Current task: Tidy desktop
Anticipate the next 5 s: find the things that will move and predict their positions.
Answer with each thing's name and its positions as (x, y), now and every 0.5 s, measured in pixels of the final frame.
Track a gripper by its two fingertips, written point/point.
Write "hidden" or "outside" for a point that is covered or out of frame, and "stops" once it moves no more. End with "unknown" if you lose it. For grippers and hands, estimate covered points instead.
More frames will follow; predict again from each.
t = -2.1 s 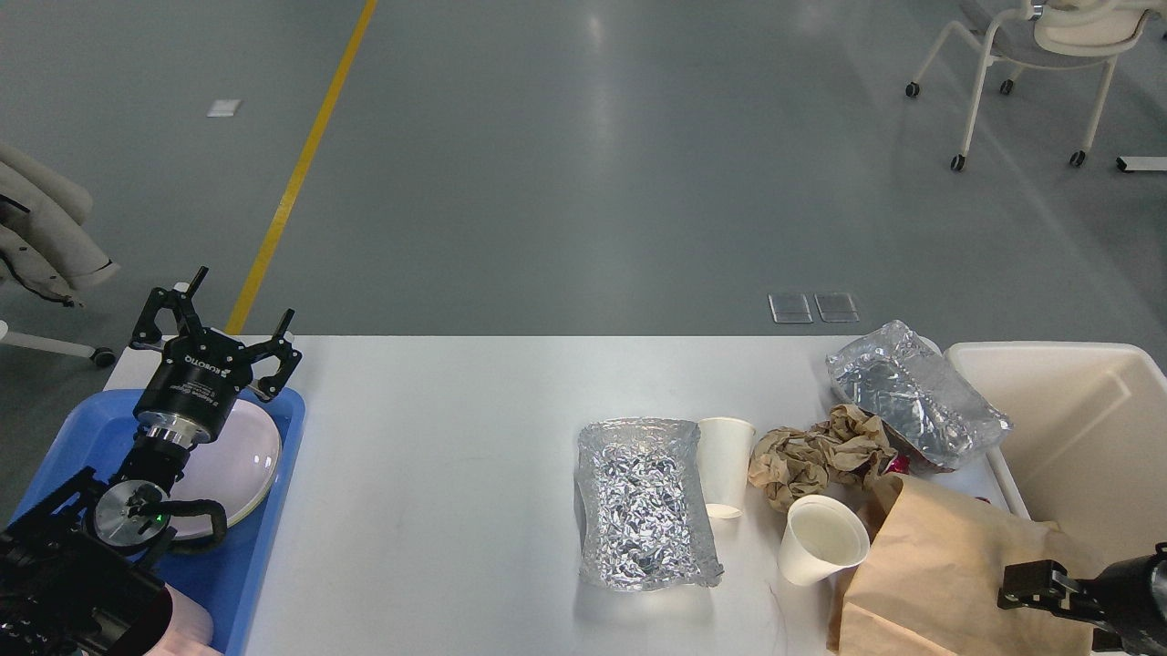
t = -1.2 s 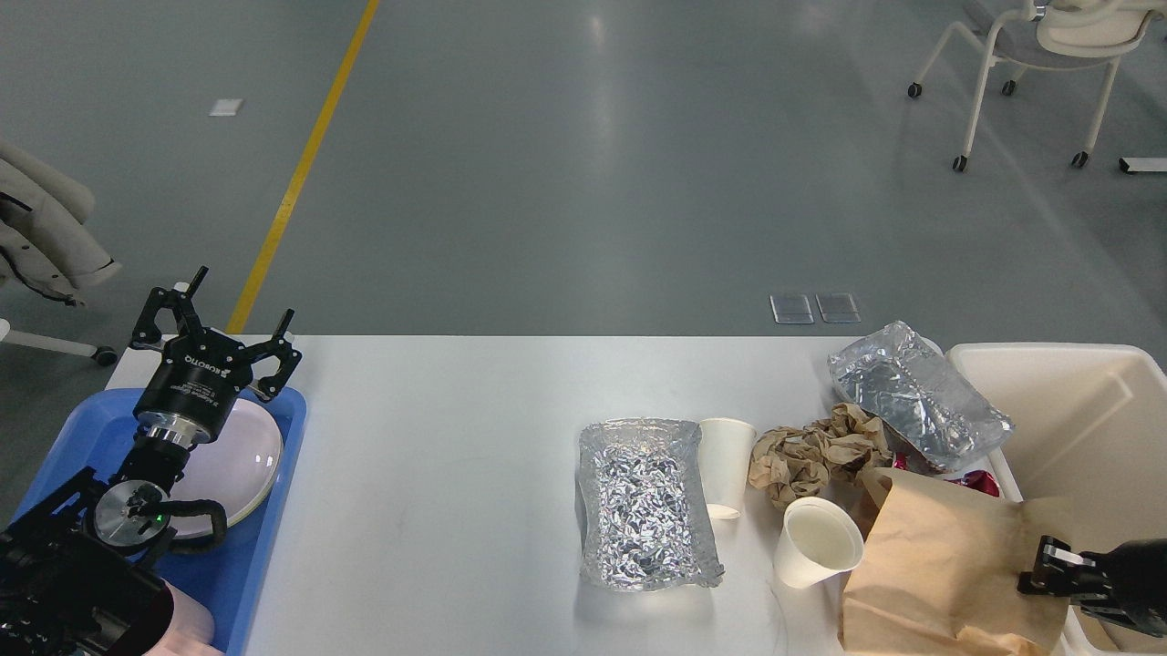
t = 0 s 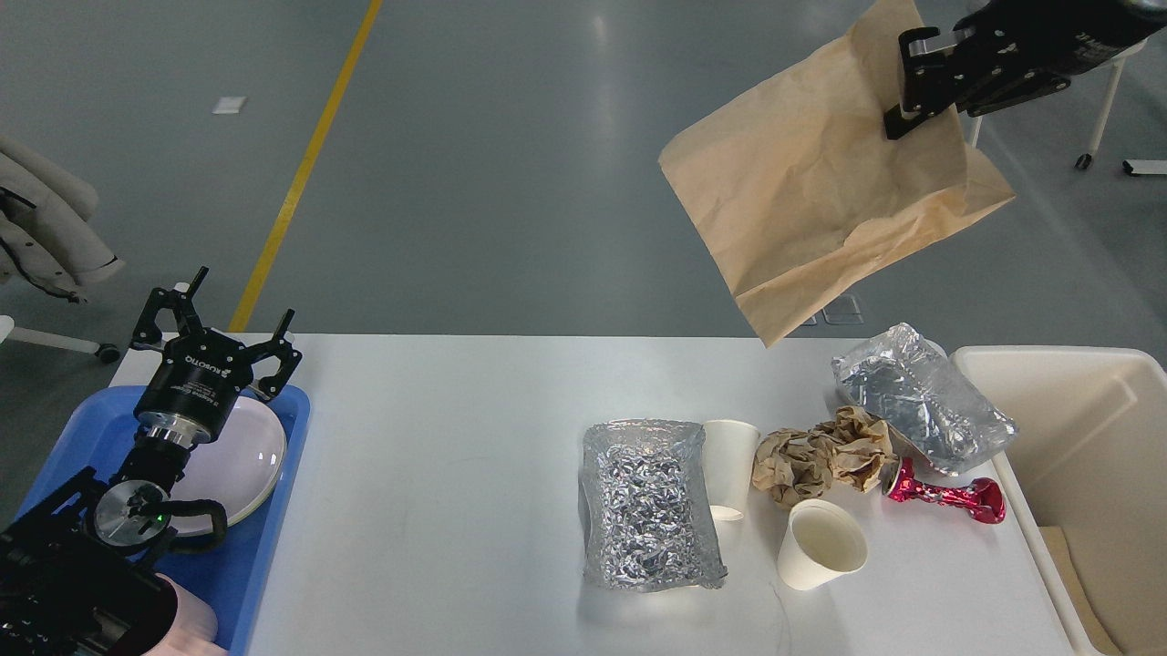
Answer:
brown paper bag: (831, 175) (1045, 282) (1134, 431) (1112, 522) (1112, 567) stops
white paper cup: (817, 543) (817, 543) (817, 543) (817, 543) (817, 543) (817, 543) (817, 543) (817, 543) (817, 543) (844, 507) (917, 411)
right gripper: (888, 122)/(895, 129) (1104, 245)/(1111, 254) outside outside (1028, 215)/(1109, 237) (952, 302)/(1023, 319) (869, 395)/(930, 408) (853, 484)/(903, 494) (848, 531)/(885, 539) (861, 506)/(885, 517) (930, 406)/(941, 418)

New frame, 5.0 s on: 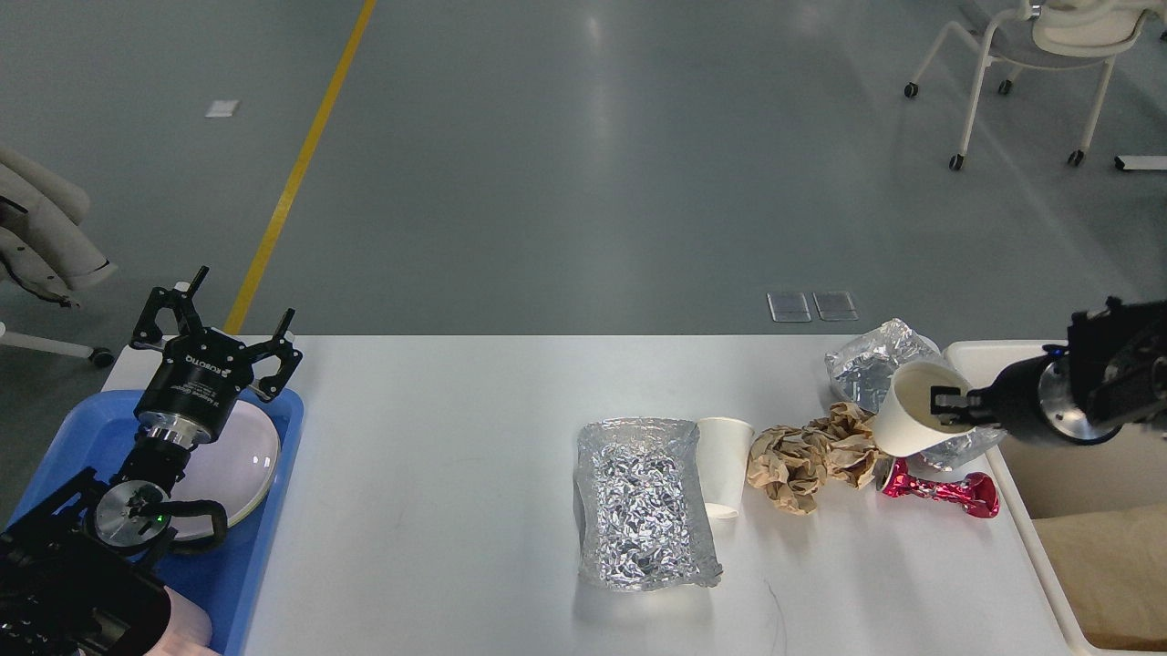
white paper cup: (919, 408) (1017, 184) (1134, 225) (1062, 446) (1028, 521) (1028, 521) (1028, 521) (1025, 519) hidden hidden hidden
crinkled foil tray: (645, 505) (645, 505) (645, 505) (645, 505) (645, 505) (645, 505) (645, 505) (645, 505) (645, 505) (628, 502) (610, 500)
right gripper: (932, 403)/(943, 415) (1050, 178)/(1064, 185) (1158, 227)/(1165, 238) (1105, 413)/(1133, 428) (1015, 426)/(1065, 439) (853, 294)/(934, 296) (749, 337)/(852, 324) (737, 406)/(824, 402) (670, 478)/(709, 485) (653, 495)/(688, 504) (642, 505)/(673, 517)

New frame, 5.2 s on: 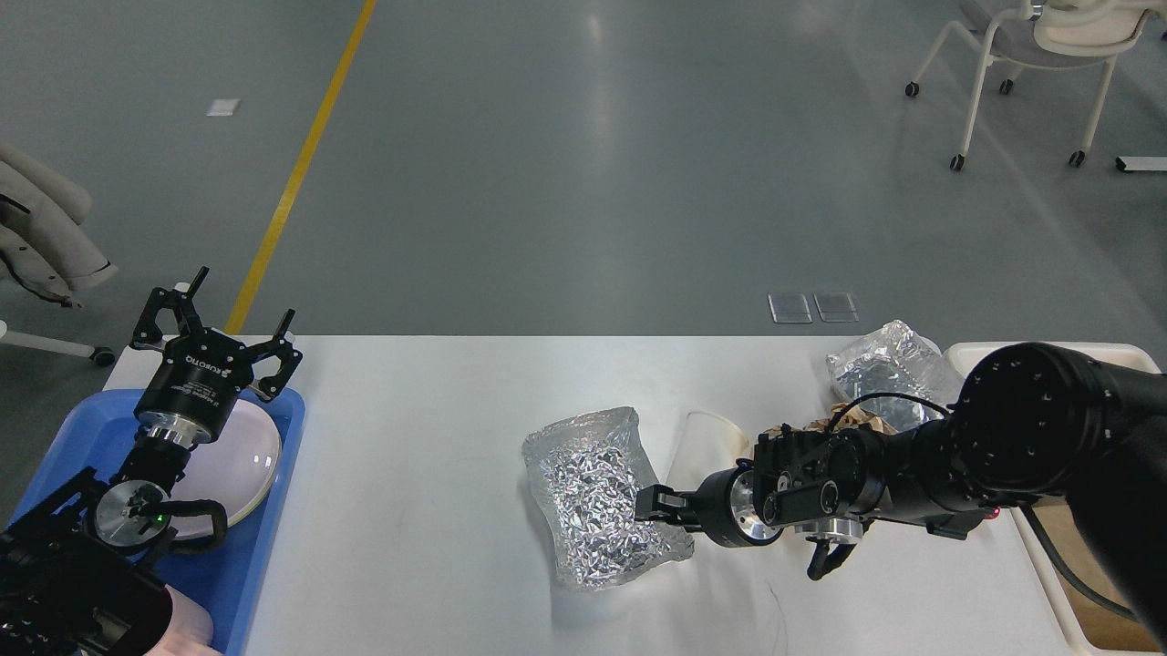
crinkled foil tray: (604, 499) (607, 488) (648, 396) (823, 223) (1077, 223) (1137, 397) (1071, 473) (1058, 517) stops
right gripper: (638, 508)/(667, 521) (651, 499)/(655, 509) (699, 415)/(703, 426) (895, 245)/(902, 253) (1132, 168)/(1140, 177) outside (1113, 442)/(1132, 453) (1003, 349)/(1068, 360) (898, 285)/(999, 293) (936, 327)/(1018, 337) (964, 388)/(999, 402)

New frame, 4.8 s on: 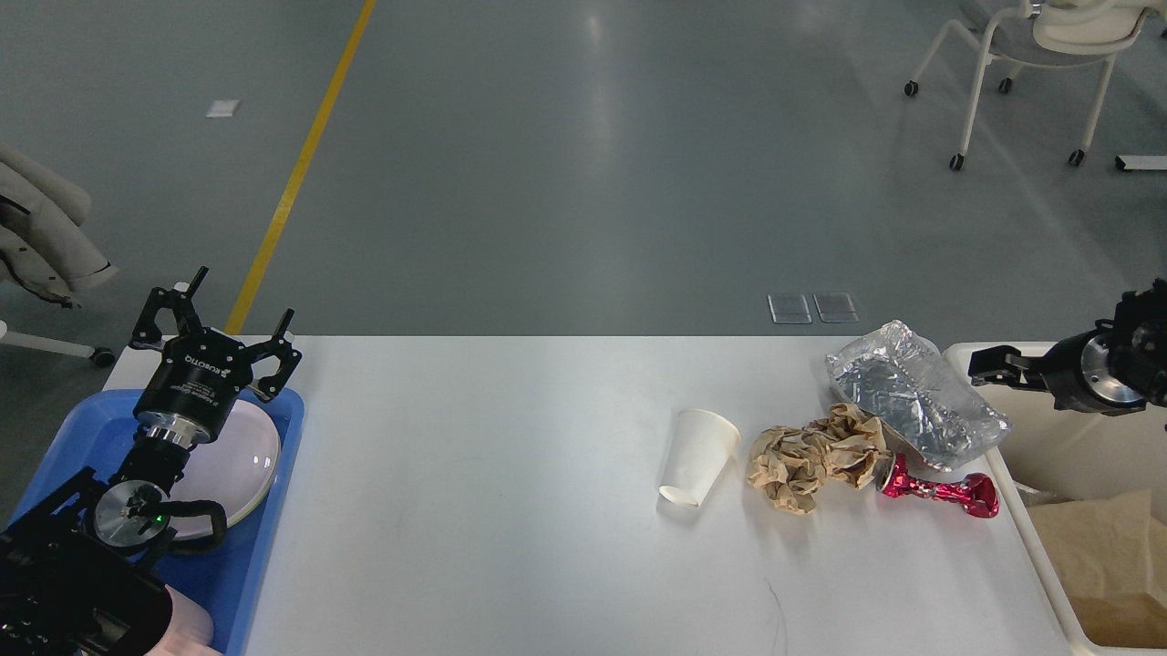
smooth foil container: (917, 395) (916, 397) (915, 399) (893, 391) (960, 270) (1020, 83) (1063, 230) (1091, 393) (1045, 466) (1054, 510) (1054, 510)
right gripper: (972, 374)/(1012, 384) (950, 406)/(976, 422) (930, 428)/(944, 446) (923, 429)/(930, 438) (1032, 287)/(1032, 307) (1128, 102)/(1134, 111) (1155, 259)/(1160, 268) (1161, 428)/(1165, 436) (1143, 452)/(1165, 466) outside (959, 186)/(1063, 197)

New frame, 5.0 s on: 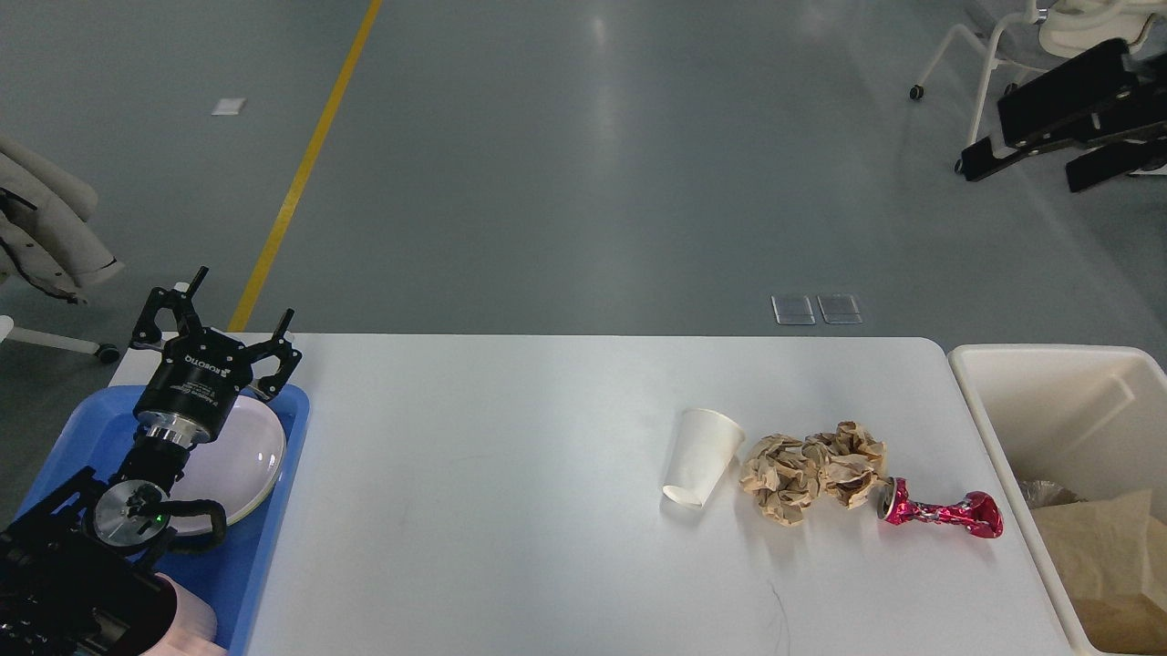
crushed red can: (937, 508) (937, 508) (937, 508) (937, 508) (935, 506) (924, 497) (1048, 337) (1118, 235) (1162, 428) (1065, 455) hidden
right gripper: (965, 171)/(1070, 182) (873, 403)/(955, 422) (868, 426)/(931, 486) (901, 444)/(952, 514) (904, 466)/(942, 527) (911, 471)/(928, 507) (1027, 312)/(1039, 335) (1087, 209)/(1095, 230) (1143, 401)/(1157, 415) (1071, 424)/(1094, 442) (998, 299)/(1054, 321)

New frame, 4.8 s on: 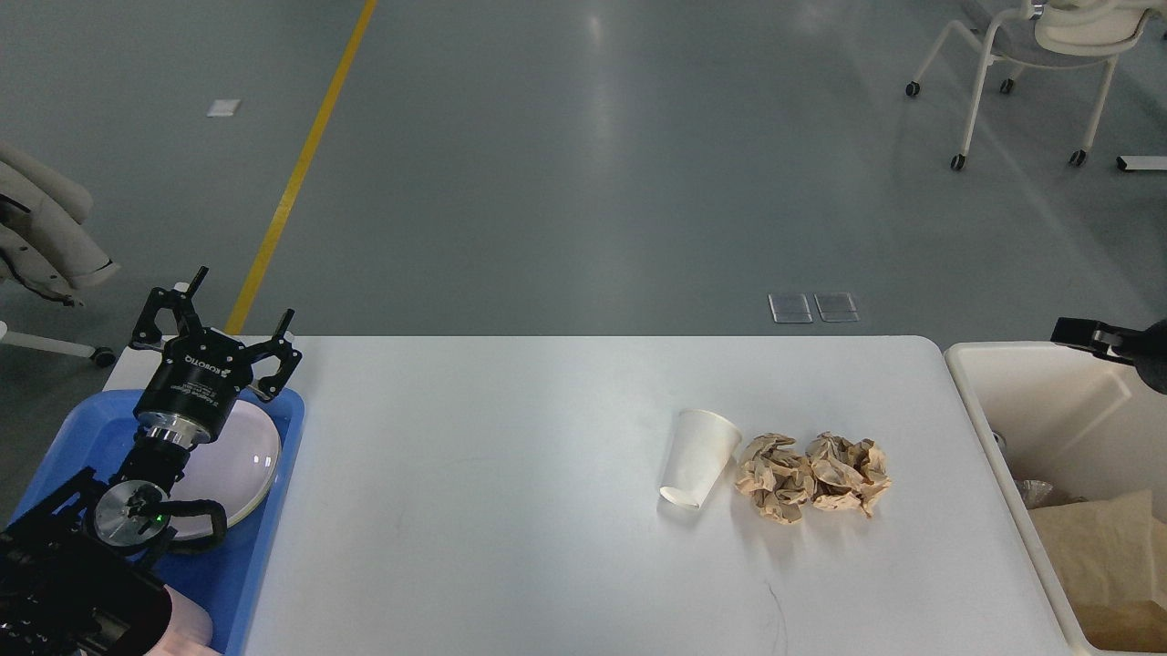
crumpled brown paper ball: (846, 472) (846, 472) (847, 473) (849, 476) (846, 481) (844, 477) (867, 398) (938, 239) (1061, 210) (1128, 464) (1081, 519)
right gripper: (1054, 335)/(1094, 354) (930, 255)/(1004, 281) (863, 281)/(938, 307) (833, 378)/(887, 399) (814, 442)/(852, 462) (823, 445)/(847, 464) (873, 364)/(883, 383) (972, 195)/(981, 214) (1047, 84)/(1059, 98) (1155, 429)/(1165, 446) (1108, 394)/(1134, 407)

